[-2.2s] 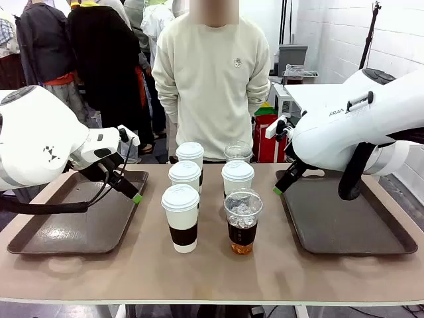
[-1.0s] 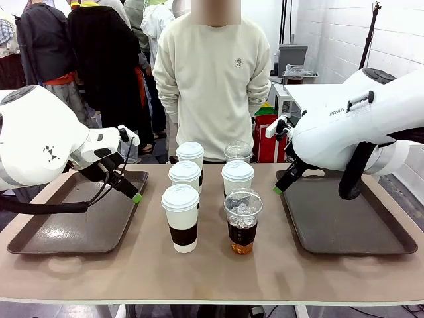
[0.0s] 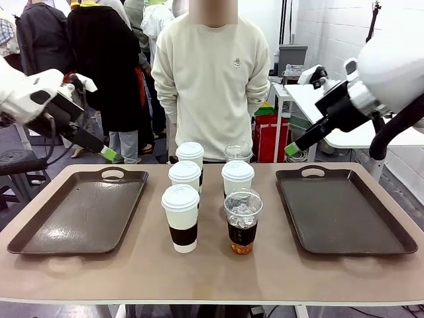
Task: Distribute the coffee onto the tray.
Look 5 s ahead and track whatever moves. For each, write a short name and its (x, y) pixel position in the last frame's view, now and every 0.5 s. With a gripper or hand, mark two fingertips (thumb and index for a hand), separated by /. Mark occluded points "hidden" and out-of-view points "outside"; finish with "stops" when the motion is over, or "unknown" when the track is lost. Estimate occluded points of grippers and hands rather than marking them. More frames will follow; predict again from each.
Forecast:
white lidded paper cup: (191, 168) (191, 168) (191, 168) (191, 168) (191, 168) (186, 165) (175, 158) (163, 151) (109, 159) (75, 173) (66, 180)
left gripper: (114, 157)/(114, 154) (106, 151)/(107, 148) stops
right gripper: (288, 152)/(286, 148) (296, 145)/(295, 141) (299, 146)/(298, 143) (298, 143)/(297, 139) (294, 133)/(293, 130) (291, 127)/(290, 123) (289, 126)/(288, 122) (288, 125)/(287, 121) (286, 128)/(285, 120) (285, 131)/(283, 122) (286, 133)/(283, 123)
hand on the left: outside outside outside (182, 159)/(175, 165) (191, 145)/(178, 151) (193, 136)/(174, 141) (185, 131)/(161, 137) (177, 127)/(148, 133) (122, 139)/(92, 136) (87, 156)/(58, 150) (84, 160)/(49, 151)

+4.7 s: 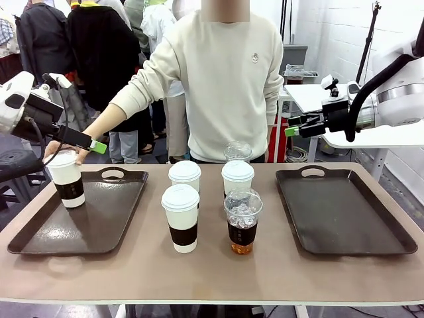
white lidded paper cup: (186, 189) (186, 189) (186, 189) (186, 189) (186, 189) (186, 189) (186, 189) (186, 189) (186, 188) (176, 172) (141, 160)
right gripper: (286, 133)/(283, 123) (286, 134)/(284, 123) (285, 149)/(286, 135) (283, 151)/(282, 137) (283, 153)/(282, 140) (274, 162)/(275, 149) (264, 167)/(263, 155) (262, 168)/(262, 156) (258, 171)/(254, 160) (252, 175)/(247, 164) (251, 175)/(245, 163)
hand on the left: (79, 163)/(50, 157) (87, 158)/(48, 147) (182, 146)/(166, 144) (190, 141)/(178, 144) (195, 142)/(189, 145) (190, 159)/(184, 164) (182, 150)/(177, 155) (201, 159)/(179, 162) (203, 169)/(180, 169) (192, 153)/(170, 150) (154, 140)/(132, 135)
hand on the right: (264, 161)/(266, 168) (264, 161)/(266, 168) (271, 165)/(273, 172) (272, 166)/(274, 172) (270, 165)/(272, 172) (265, 163)/(267, 170) (262, 162)/(264, 169) stops

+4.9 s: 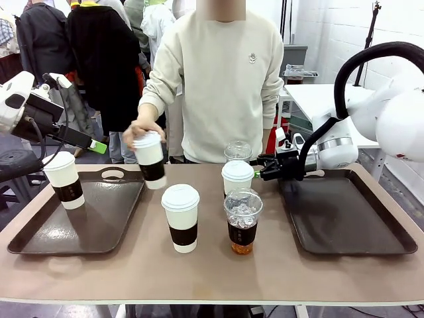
white lidded paper cup: (150, 160) (106, 160) (85, 163) stops
clear iced coffee cup: (238, 166) (238, 166) (238, 166) (236, 165) (244, 154) (260, 140) (284, 142) (294, 146) (305, 151) (312, 158) (315, 163)
right gripper: (252, 175)/(246, 163) (246, 176)/(242, 162) (241, 177)/(238, 163) (236, 175)/(234, 164) (242, 163)/(241, 153) (258, 149)/(257, 138) (280, 152)/(280, 141) (291, 157)/(290, 145) (301, 161)/(300, 150) (308, 168)/(307, 156) (312, 172)/(310, 161)
hand on the left: (164, 139)/(142, 135) (118, 141)/(94, 134) (97, 145)/(73, 136) (136, 139)/(113, 134) (181, 140)/(164, 141) (205, 146)/(196, 151) (208, 144)/(199, 149) (200, 147)/(193, 153) (191, 149)/(187, 157) (189, 157)/(175, 165) (200, 179)/(175, 187)
hand on the right: (260, 162)/(262, 168) (260, 162)/(262, 168) (260, 162)/(262, 168) (262, 162)/(264, 169) (268, 163)/(270, 169) (273, 164)/(275, 170) (270, 164)/(272, 170) (267, 163)/(269, 170) (263, 163)/(265, 169) (260, 162)/(262, 169) (258, 161)/(260, 167)

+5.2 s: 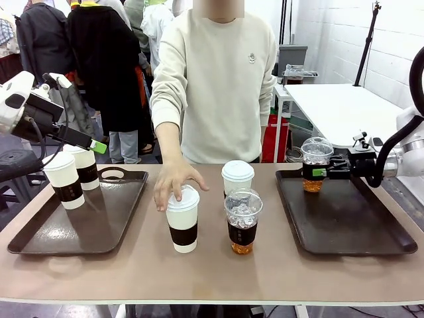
white lidded paper cup: (182, 218) (182, 218) (174, 186) (146, 161) (118, 163) (113, 168) stops
right gripper: (313, 173)/(311, 162) (312, 173)/(310, 162) (316, 175)/(312, 162) (323, 177)/(318, 166) (333, 180)/(327, 171) (337, 182)/(335, 173) (331, 189)/(328, 177) (324, 199)/(318, 183) (320, 203)/(313, 186) (318, 205)/(310, 187) (316, 206)/(308, 188)
hand on the left: (207, 189)/(179, 199) (201, 192)/(177, 204) (191, 162)/(166, 167) (161, 141)/(134, 140) (132, 149)/(103, 142) (146, 143)/(117, 137) (195, 133)/(175, 135) (224, 141)/(216, 146) (220, 142)/(214, 148) (230, 141)/(215, 154) (240, 142)/(221, 160)
hand on the right: (258, 160)/(260, 167) (258, 160)/(260, 167) (259, 161)/(261, 167) (261, 162)/(263, 169) (264, 162)/(266, 169) (267, 163)/(269, 170) (271, 165)/(273, 171) (271, 165)/(273, 172) (267, 164)/(269, 170) (263, 162)/(265, 169) (262, 162)/(264, 168)

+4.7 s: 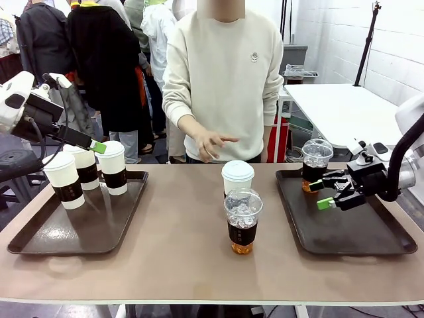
white lidded paper cup: (237, 189) (237, 183) (236, 177) (215, 157) (156, 158) (115, 180) (103, 186) stops
right gripper: (317, 205)/(309, 187) (316, 207)/(308, 189) (314, 209)/(306, 190) (315, 213)/(306, 193) (307, 215)/(299, 195) (289, 217)/(283, 195) (285, 218)/(279, 197) (284, 218)/(277, 197) (274, 225)/(270, 203) (264, 233)/(259, 210) (255, 238)/(250, 213)
hand on the left: (238, 140)/(217, 157) (241, 143)/(223, 162) (245, 146)/(228, 167) (220, 133)/(204, 146) (172, 134)/(141, 143) (131, 161)/(104, 166) (125, 164)/(90, 169) (176, 151)/(157, 152) (199, 152)/(193, 154) (193, 158)/(187, 162) (193, 159)/(188, 164)
hand on the right: (262, 162)/(264, 168) (262, 162)/(264, 168) (262, 162)/(264, 168) (264, 162)/(266, 168) (266, 162)/(268, 169) (266, 162)/(268, 169) (266, 162)/(268, 169) (269, 164)/(271, 170) (273, 165)/(275, 172) (273, 165)/(275, 171) (269, 163)/(271, 170)

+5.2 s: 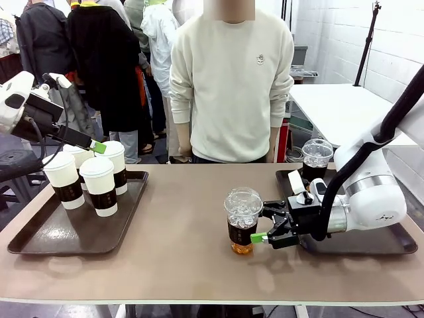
clear iced coffee cup: (243, 221) (241, 220) (240, 219) (238, 219) (255, 194) (305, 184) (329, 188) (330, 190) (331, 193) (330, 197) (329, 201)
right gripper: (251, 238)/(247, 213) (245, 236)/(243, 213) (239, 234)/(238, 213) (233, 232)/(234, 213) (250, 207)/(250, 189) (301, 197)/(298, 180) (326, 202)/(322, 185) (327, 205)/(323, 187) (327, 207)/(323, 189) (327, 210)/(323, 192) (326, 213)/(322, 196)

